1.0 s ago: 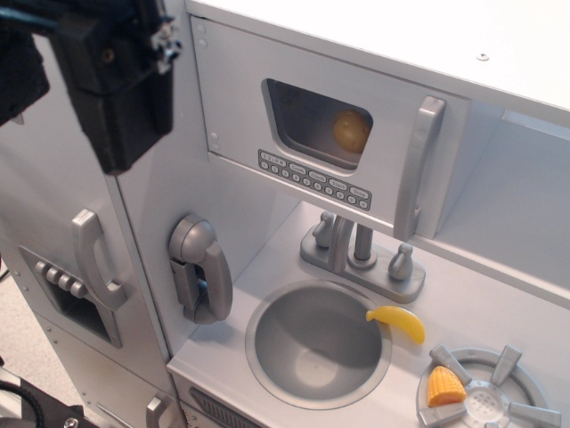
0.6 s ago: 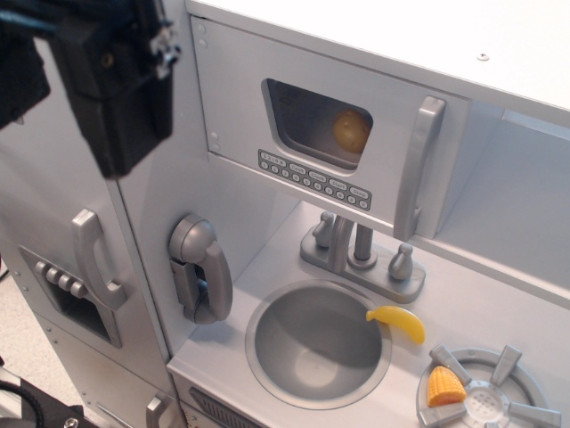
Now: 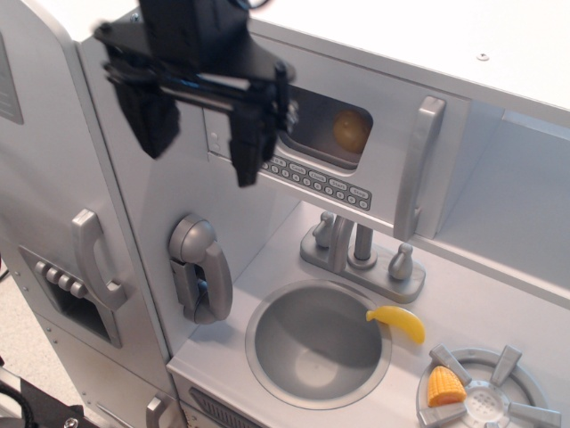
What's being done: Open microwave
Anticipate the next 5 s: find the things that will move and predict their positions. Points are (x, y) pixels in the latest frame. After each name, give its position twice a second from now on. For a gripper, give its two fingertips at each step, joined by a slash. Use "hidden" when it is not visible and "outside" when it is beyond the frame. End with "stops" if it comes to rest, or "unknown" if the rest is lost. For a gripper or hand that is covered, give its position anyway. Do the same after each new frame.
grey microwave door: (327, 127) (327, 127) (327, 127) (327, 127) (327, 127) (327, 127) (327, 127) (323, 131) (303, 154) (298, 157) (298, 157)
black robot gripper: (154, 158)/(246, 185) (160, 170)/(245, 197) (166, 182)/(244, 208) (172, 181)/(250, 206) (205, 177)/(282, 200) (329, 164)/(410, 183) (379, 167)/(444, 185) (388, 177)/(419, 185) (334, 213)/(364, 226) (315, 233)/(384, 262) (487, 251)/(568, 277)

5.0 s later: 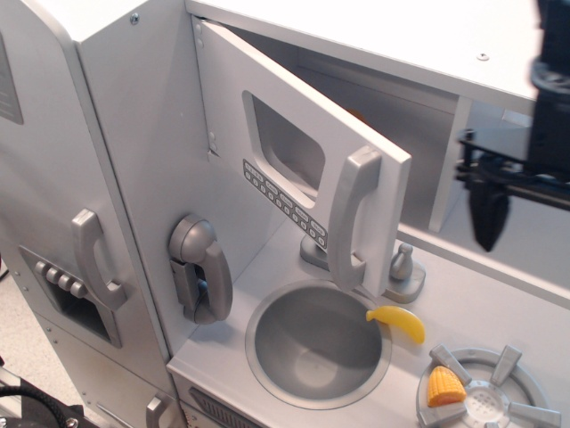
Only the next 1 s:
grey microwave door: (298, 157) (289, 163) (280, 169)
black robot gripper: (487, 251)/(568, 277) (418, 217)/(498, 243) (349, 183)/(427, 208)

